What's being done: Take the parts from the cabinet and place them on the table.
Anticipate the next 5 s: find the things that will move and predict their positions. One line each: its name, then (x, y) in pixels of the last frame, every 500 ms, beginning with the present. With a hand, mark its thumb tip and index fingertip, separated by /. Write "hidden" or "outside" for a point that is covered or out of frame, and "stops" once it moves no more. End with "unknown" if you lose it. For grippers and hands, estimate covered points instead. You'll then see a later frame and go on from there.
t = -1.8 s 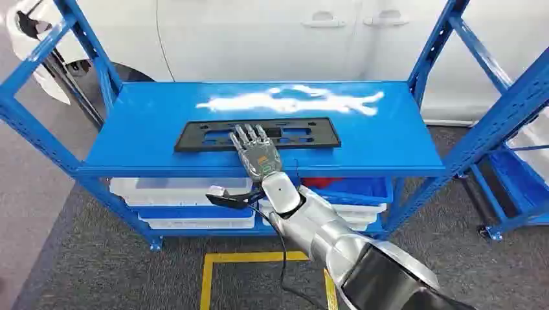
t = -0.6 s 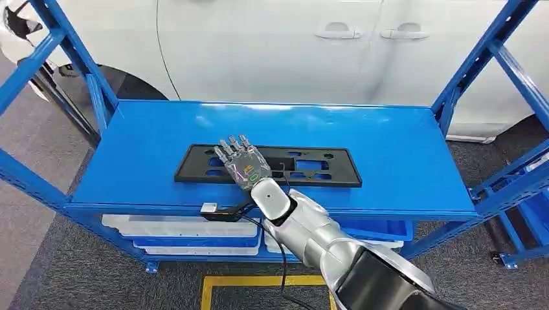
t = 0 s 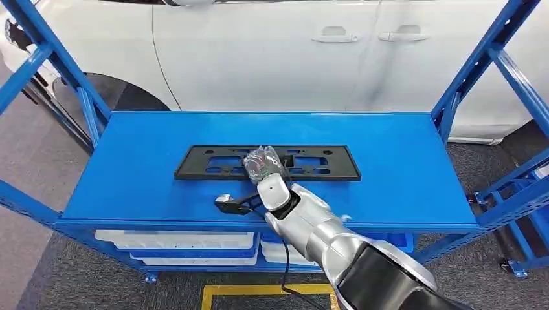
black plastic license plate holder: (268, 163) (280, 163) (269, 65) (274, 72) (289, 149) (322, 148) (338, 149) (348, 153) (356, 158) stops
right robot hand: (251, 170)/(244, 157) (263, 166)/(256, 154) (269, 96)/(276, 75) (276, 119)/(294, 92) (285, 206)/(309, 173) (309, 214)/(337, 182) (321, 220)/(350, 188) (329, 224)/(359, 193) (337, 226)/(368, 196) (340, 226)/(370, 197) (342, 225)/(372, 196)

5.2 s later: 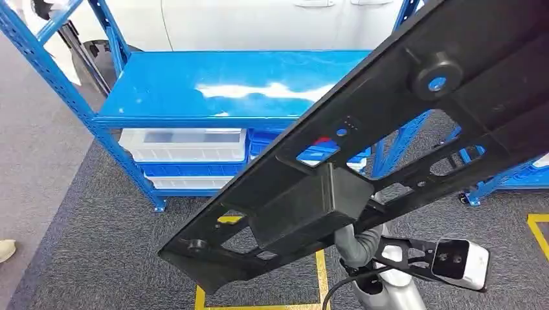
black plastic license plate holder: (360, 157) (365, 160) (371, 166) (377, 173) (382, 177) (384, 178) (384, 172) (384, 171) (389, 181) stops
right robot hand: (343, 224)/(373, 195) (347, 228)/(377, 199) (348, 236)/(375, 195) (349, 244)/(373, 191) (356, 249)/(373, 184) (371, 249)/(376, 169) (376, 244)/(368, 158) (371, 242)/(352, 161) (375, 250)/(353, 172) (377, 252)/(357, 170) (377, 257)/(363, 174)

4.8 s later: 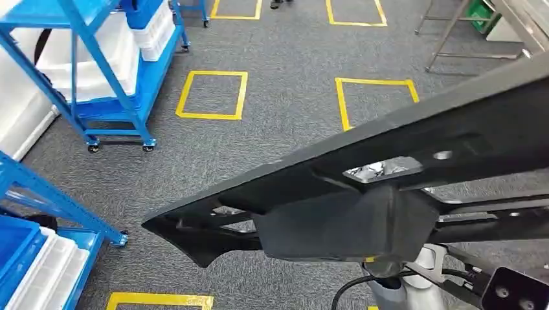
black plastic license plate holder: (388, 182) (387, 189) (387, 198) (388, 193) (367, 128) (333, 100) (326, 91) (331, 96) (334, 101) stops
right robot hand: (377, 254)/(359, 172) (377, 261)/(367, 177) (380, 267)/(375, 183) (383, 264)/(373, 177) (362, 213)/(378, 155) (333, 164)/(364, 127) (324, 145)/(361, 117) (325, 149)/(361, 122) (325, 152)/(361, 126) stops

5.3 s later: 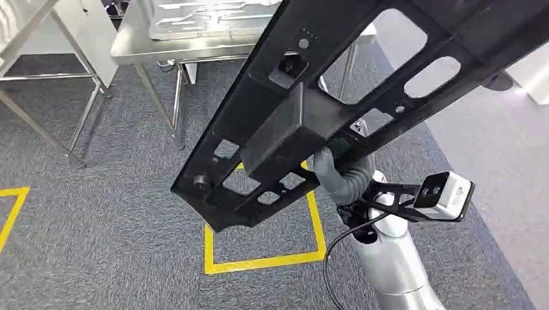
black plastic license plate holder: (333, 101) (331, 104) (330, 105) (322, 101) (317, 101) (317, 102) (318, 103) (320, 104) (322, 104) (322, 104) (335, 55)
right robot hand: (323, 150)/(357, 125) (321, 153)/(355, 128) (321, 153)/(355, 129) (312, 148)/(345, 127) (308, 148)/(342, 127) (309, 150)/(343, 129) (311, 150)/(345, 129) (313, 149)/(348, 129) (314, 149)/(349, 128) (316, 149)/(351, 128) (334, 85)/(351, 60)

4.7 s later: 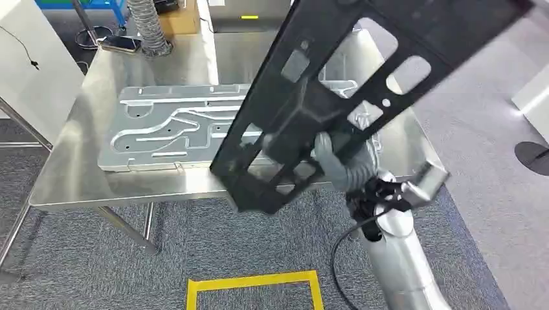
black plastic license plate holder: (330, 92) (339, 21) (254, 114) (275, 137) (284, 152) (275, 152) (282, 150) (288, 144) (282, 133) (272, 115) (270, 95)
right robot hand: (323, 134)/(360, 117) (343, 41)/(343, 10) (250, 128)/(242, 111) (267, 148)/(257, 133) (274, 162)/(262, 147) (321, 105)/(309, 73) (452, 136)/(458, 105) (520, 216)/(540, 210) (521, 268)/(544, 278) (508, 305)/(532, 291) outside

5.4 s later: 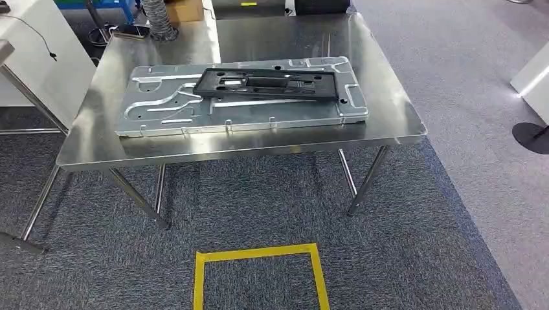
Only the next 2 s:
black plastic license plate holder: (267, 84) (264, 69) (258, 57) (260, 44) (259, 37)

